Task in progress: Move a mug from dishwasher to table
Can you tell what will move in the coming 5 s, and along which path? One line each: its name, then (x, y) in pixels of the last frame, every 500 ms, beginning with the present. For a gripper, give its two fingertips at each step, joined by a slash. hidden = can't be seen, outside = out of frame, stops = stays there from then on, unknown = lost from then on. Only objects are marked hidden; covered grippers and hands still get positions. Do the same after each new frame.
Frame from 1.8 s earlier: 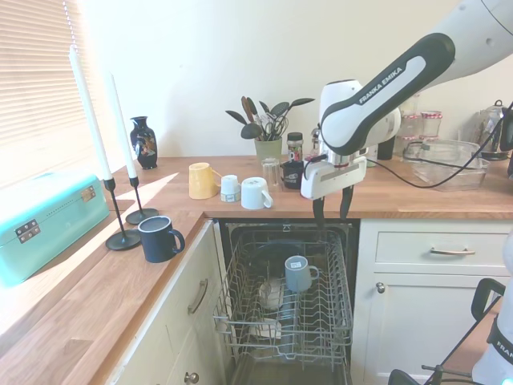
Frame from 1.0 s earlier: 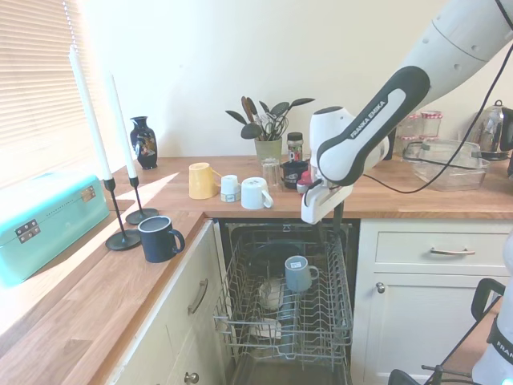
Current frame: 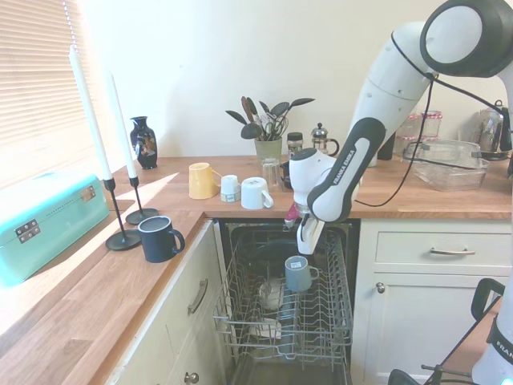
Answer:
gripper: (321, 249)/(314, 267) (316, 252)/(312, 271) (312, 263)/(310, 283) (309, 267)/(308, 286) (308, 268)/(305, 287) (307, 268)/(305, 286) (307, 271)/(307, 289) (310, 277)/(310, 296) (310, 278)/(310, 295) (310, 285)/(310, 295) (310, 287)/(310, 289)

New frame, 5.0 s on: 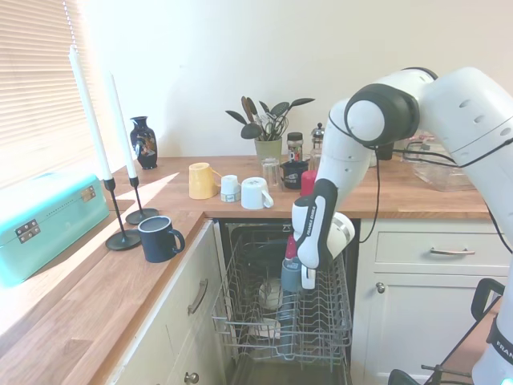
blue-gray mug: (294, 274) (293, 274) (281, 276) (271, 275) (268, 259) (264, 243) (279, 228) (296, 213) (307, 202) (305, 198) (303, 195)
gripper: (310, 287)/(310, 289) (309, 284)/(309, 287) (304, 276)/(304, 279) (290, 277)/(290, 280) (278, 256)/(277, 259) (262, 228)/(261, 230) (272, 213)/(271, 215) (296, 198)/(294, 200) (309, 187)/(307, 188) (307, 184)/(305, 185) (304, 180)/(302, 181)

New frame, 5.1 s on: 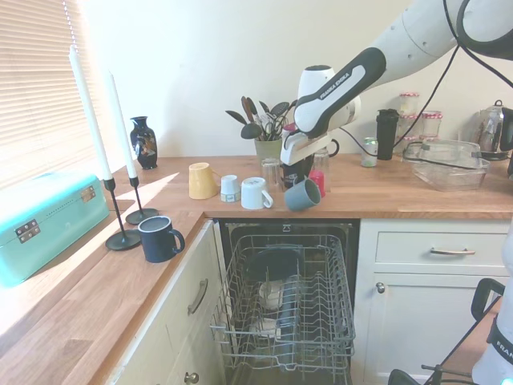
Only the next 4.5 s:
blue-gray mug: (302, 194) (298, 194) (294, 193) (289, 192) stops
gripper: (303, 180)/(301, 181) (298, 179)/(296, 180) (292, 179)/(290, 181) (284, 179)/(282, 181) (280, 182)/(278, 183) (282, 181)/(280, 182) (282, 181)/(280, 182) (281, 180)/(278, 181) (282, 167)/(271, 174) (290, 149)/(271, 158)

